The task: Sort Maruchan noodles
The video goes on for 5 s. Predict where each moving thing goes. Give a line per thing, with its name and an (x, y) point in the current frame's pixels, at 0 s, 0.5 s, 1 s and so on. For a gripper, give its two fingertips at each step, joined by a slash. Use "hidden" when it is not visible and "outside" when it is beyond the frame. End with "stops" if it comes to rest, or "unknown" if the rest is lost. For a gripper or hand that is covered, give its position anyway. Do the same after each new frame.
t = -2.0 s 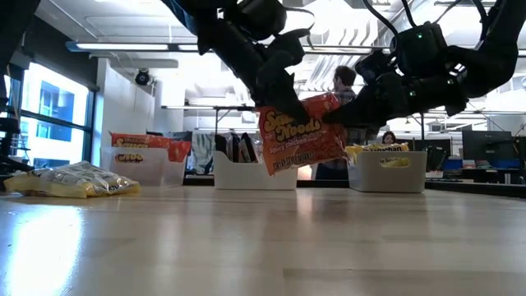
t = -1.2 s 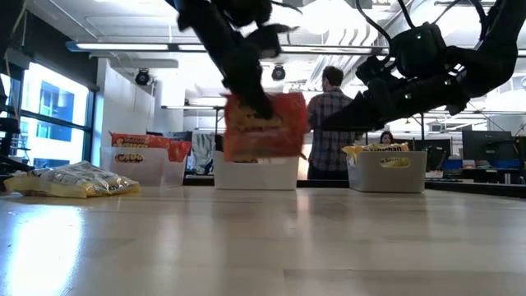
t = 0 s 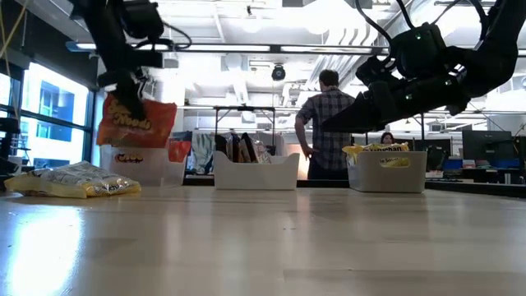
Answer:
red Super Noods packet: (136, 122) (137, 131) (138, 141) (136, 154) (137, 156) stops
robot's left gripper: (144, 117)/(143, 119) (150, 121)/(149, 122) (144, 135)/(142, 136) (141, 145)/(138, 148) (151, 130)/(149, 132) (129, 135)/(128, 136) (123, 142)/(123, 143) (128, 134)/(128, 136) (140, 125)/(141, 126) (150, 118)/(150, 118) (122, 146)/(122, 146)

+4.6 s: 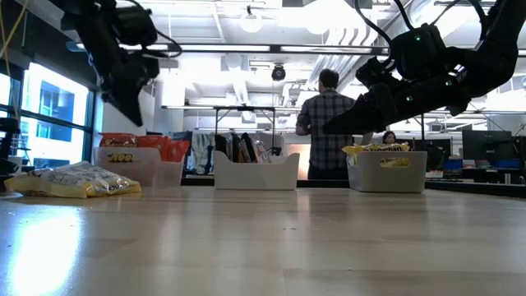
yellow Maruchan packet: (73, 181) (73, 181) (73, 181) (73, 181) (73, 181) (73, 181) (73, 181) (72, 182) (77, 181) (84, 181) (91, 181)
robot's left gripper: (141, 126)/(141, 126) (121, 147)/(121, 147) (141, 143)/(141, 143) (153, 129)/(153, 129) (190, 119)/(190, 119) (131, 143)/(129, 141) (82, 162)/(71, 163) (75, 184)/(66, 190) (91, 167)/(91, 167) (125, 118)/(125, 118) (88, 153)/(86, 154)
robot's right gripper: (323, 129)/(322, 131) (323, 130)/(323, 132) (323, 130)/(323, 132) (324, 133)/(324, 135) (325, 135)/(324, 136) (325, 135)/(324, 136) (325, 135)/(324, 136) (325, 136)/(325, 137) (325, 136)/(325, 137) (321, 134)/(321, 136) (301, 154)/(302, 155)

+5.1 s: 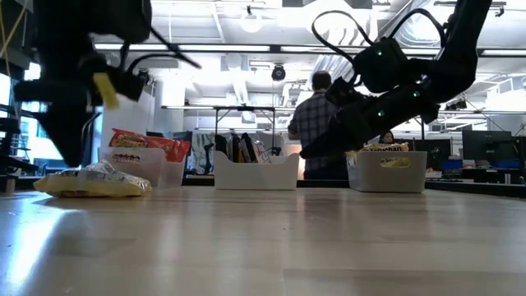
yellow Maruchan packet: (93, 181) (110, 173) (126, 164) (135, 163) (132, 171) (129, 179) (127, 183) (125, 183) (121, 180) (124, 169) (130, 155)
robot's left gripper: (78, 163)/(75, 166) (66, 187)/(60, 198) (90, 164)/(90, 164) (137, 112)/(137, 112) (151, 96)/(151, 96) (156, 92)/(156, 92) (124, 146)/(123, 145) (144, 176)/(148, 180) (139, 187)/(140, 187) (143, 138)/(143, 138) (156, 113)/(156, 113)
robot's right gripper: (301, 155)/(301, 157) (301, 157)/(302, 158) (295, 143)/(297, 147) (251, 98)/(252, 108) (183, 130)/(186, 143) (152, 152)/(163, 158) (171, 167)/(175, 168) (232, 176)/(231, 175) (247, 164)/(247, 164) (235, 150)/(233, 151) (180, 148)/(182, 137)

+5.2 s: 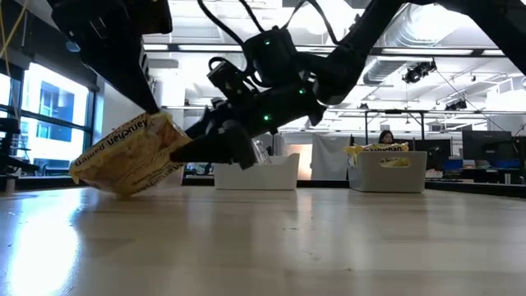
yellow Maruchan packet: (130, 155) (131, 152) (136, 148) (136, 148) (140, 155) (144, 147) (149, 134) (168, 99) (200, 60) (197, 60) (194, 60)
robot's left gripper: (156, 113)/(156, 113) (161, 106)/(161, 106) (170, 74)/(172, 63) (150, 99)/(149, 92) (143, 127)/(137, 128) (135, 127)/(135, 127) (142, 94)/(142, 94) (171, 61)/(171, 61) (184, 32)/(184, 32) (182, 32)/(182, 32) (186, 29)/(186, 29)
robot's right gripper: (173, 155)/(174, 142) (173, 150)/(173, 146) (171, 147)/(171, 147) (169, 144)/(169, 144) (167, 139)/(167, 139) (169, 141)/(171, 140) (207, 134)/(205, 137) (190, 96)/(189, 108) (189, 75)/(192, 88) (191, 69)/(193, 81) (191, 64)/(193, 72)

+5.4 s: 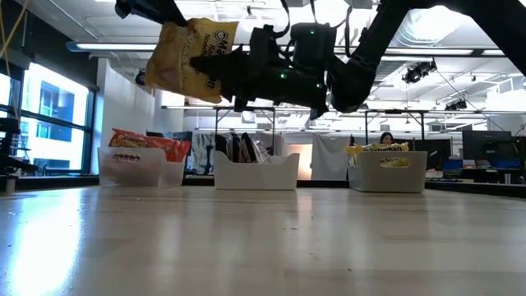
yellow Maruchan packet: (192, 60) (225, 76) (258, 93) (330, 107) (381, 99) (383, 100) (384, 131) (384, 148) (384, 157) (384, 163) (384, 163)
robot's left gripper: (185, 31)/(187, 29) (195, 46)/(198, 39) (179, 68)/(181, 63) (195, 51)/(195, 51) (202, 65)/(202, 65) (203, 74)/(203, 74) stops
robot's right gripper: (193, 62)/(193, 69) (197, 81)/(196, 88) (229, 113)/(228, 116) (337, 113)/(335, 114) (390, 91)/(387, 93) (392, 102)/(390, 103) (395, 130)/(392, 131) (393, 149)/(390, 150) (392, 153)/(389, 153) (398, 162)/(392, 160) (388, 146)/(382, 144)

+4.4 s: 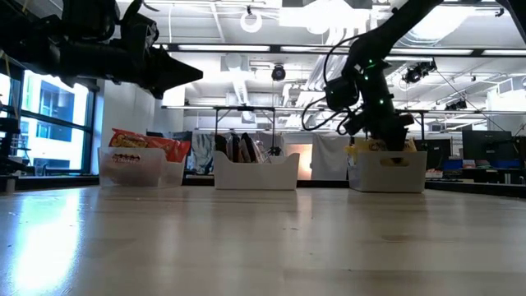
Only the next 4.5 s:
robot's right gripper: (399, 162)/(393, 161) (390, 152)/(383, 150) (390, 127)/(388, 125) (366, 111)/(366, 111) (366, 94)/(366, 94) (355, 94)/(355, 94) (352, 86)/(352, 86) (355, 89)/(355, 89) (380, 129)/(380, 129) (443, 122)/(443, 122)

